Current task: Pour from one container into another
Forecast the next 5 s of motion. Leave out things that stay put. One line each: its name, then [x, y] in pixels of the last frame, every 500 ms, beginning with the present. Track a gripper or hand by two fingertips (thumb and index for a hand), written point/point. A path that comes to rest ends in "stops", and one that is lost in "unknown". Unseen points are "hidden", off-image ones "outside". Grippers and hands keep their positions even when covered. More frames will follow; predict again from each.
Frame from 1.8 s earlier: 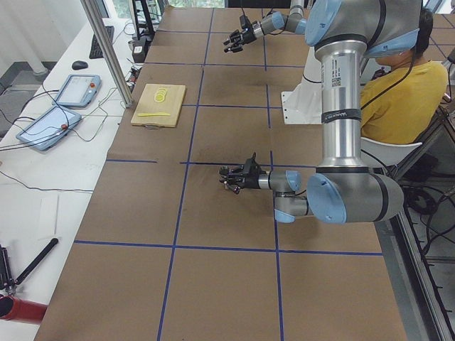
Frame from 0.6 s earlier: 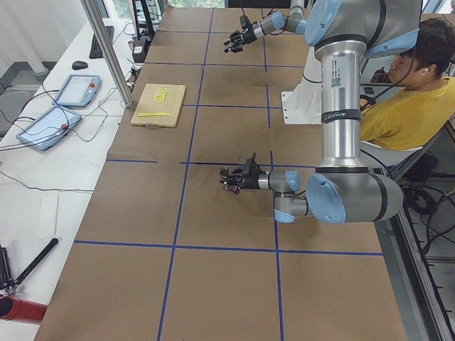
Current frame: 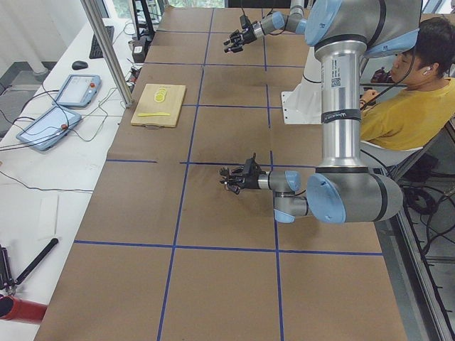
small clear glass cup: [229, 46] [229, 46] [229, 46] [229, 46] [229, 47] [229, 48] [229, 50] [230, 53] [232, 55] [234, 57] [237, 59]
person's hand: [377, 95]/[374, 90] [383, 89]/[381, 82] [389, 83]/[387, 74] [393, 78]/[392, 68] outside outside outside [360, 102]/[365, 101] [361, 102]/[365, 101] stops
robot's left gripper: [221, 181]/[222, 177] [221, 182]/[223, 176] [220, 184]/[225, 172] [223, 187]/[228, 175] [233, 187]/[240, 175] [241, 193]/[249, 181] [236, 210]/[244, 197] [215, 225]/[226, 213] [200, 221]/[212, 203] [200, 221]/[211, 201] [203, 223]/[214, 203]
robot's right gripper: [224, 52]/[223, 46] [224, 52]/[223, 46] [224, 52]/[223, 46] [224, 52]/[223, 46] [224, 52]/[223, 47] [224, 54]/[223, 48] [224, 58]/[223, 52] [225, 59]/[225, 53] [224, 61]/[225, 56] [228, 60]/[228, 56] [232, 62]/[232, 58]

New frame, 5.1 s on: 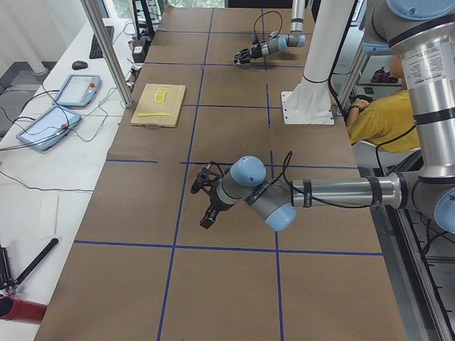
robot's left gripper: [203, 223]/[214, 203] [203, 223]/[213, 202] [202, 222]/[213, 202] [202, 222]/[213, 202] [202, 222]/[212, 201] [202, 222]/[212, 201] [201, 221]/[212, 201] [195, 218]/[205, 197] [181, 222]/[193, 201] [186, 231]/[196, 208] [196, 226]/[205, 202]
robot's right gripper: [233, 63]/[233, 59] [234, 63]/[234, 59] [234, 64]/[234, 59] [236, 64]/[235, 57] [237, 61]/[236, 54] [237, 54]/[235, 46] [226, 45]/[224, 36] [218, 22]/[217, 15] [223, 5]/outside [228, 6]/[227, 1] [230, 11]/[229, 5]

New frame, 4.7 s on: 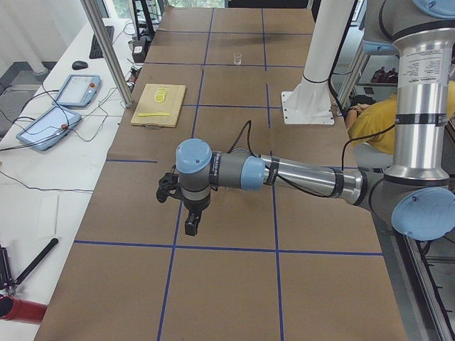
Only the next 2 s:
robot's left gripper: [194, 232]/[202, 208] [194, 223]/[204, 200] [193, 222]/[203, 199] [202, 232]/[210, 209] [200, 233]/[209, 210]

